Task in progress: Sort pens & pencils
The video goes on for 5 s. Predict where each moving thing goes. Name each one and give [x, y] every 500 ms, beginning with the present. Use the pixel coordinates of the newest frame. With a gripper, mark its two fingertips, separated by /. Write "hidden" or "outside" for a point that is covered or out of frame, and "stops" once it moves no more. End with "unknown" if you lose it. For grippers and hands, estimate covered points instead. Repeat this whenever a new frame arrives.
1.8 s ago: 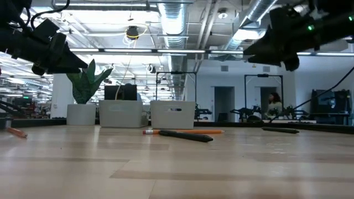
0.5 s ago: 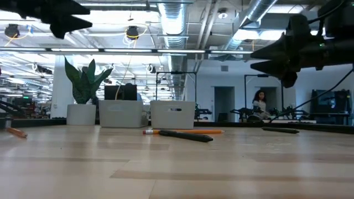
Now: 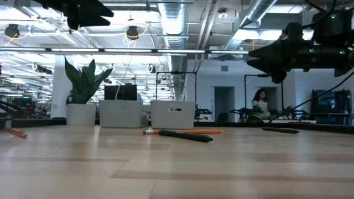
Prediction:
orange pencil: [16, 132] [16, 132] [16, 132] [16, 132] [16, 132] [16, 132] [16, 132] [18, 132] [19, 133] [22, 133] [26, 133]
robot's left gripper: [111, 24]/[114, 17] [103, 31]/[108, 22] [70, 52]/[85, 47] [47, 65]/[69, 66] [33, 67]/[58, 73] outside/[32, 82] [1, 102]/[35, 107] outside/[31, 130] outside/[30, 134] [7, 134]/[25, 134] [13, 134]/[29, 135]
robot's right gripper: [248, 54]/[246, 62] [252, 48]/[249, 55] [254, 50]/[251, 56] stops

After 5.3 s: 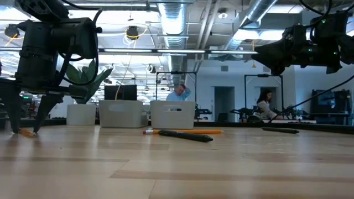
orange pencil: [27, 133] [27, 133] [26, 132] [27, 132] [27, 132] [39, 128] [68, 115] [98, 89] [129, 62] [127, 77] [129, 103]
robot's left gripper: [15, 134]/[31, 135] [17, 134]/[32, 135] [29, 134]/[30, 134] [30, 134]/[31, 134] [31, 134]/[33, 134] [44, 130]/[45, 130] [76, 114]/[77, 114] [120, 83]/[121, 82] [131, 62]/[132, 62] [127, 78]/[128, 78] [130, 104]/[130, 104]

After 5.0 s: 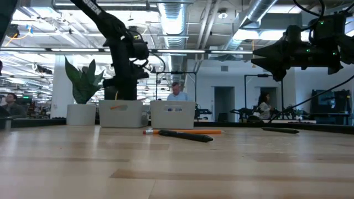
robot's left gripper: [130, 104]/[130, 104] [128, 105]/[128, 105] [127, 105]/[127, 105] [124, 106]/[125, 106] [124, 105]/[125, 106] [124, 109]/[125, 109] [125, 109]/[126, 109] [125, 109]/[126, 109] [124, 108]/[128, 109] [125, 106]/[128, 106] [128, 80]/[132, 80]

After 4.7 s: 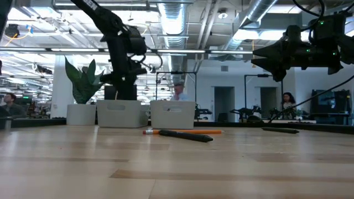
robot's left gripper: [126, 99]/[129, 99] [127, 65]/[130, 64] [126, 33]/[129, 30] [133, 11]/[135, 7] outside [86, 32]/[84, 26] [43, 63]/[34, 56] [21, 62]/outside outside outside outside

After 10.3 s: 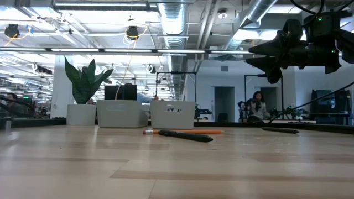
orange pencil: hidden hidden hidden [140, 67] [149, 54] [138, 64] [130, 77] [130, 94] [131, 103] [131, 106] [131, 107]
robot's left gripper: outside outside [67, 90]/[67, 90] [131, 70]/[131, 70] [144, 54]/[144, 54] [130, 63]/[130, 63] [126, 78]/[125, 78] [126, 92]/[126, 92] [126, 101]/[126, 101] [128, 106]/[128, 106] [128, 106]/[128, 106]

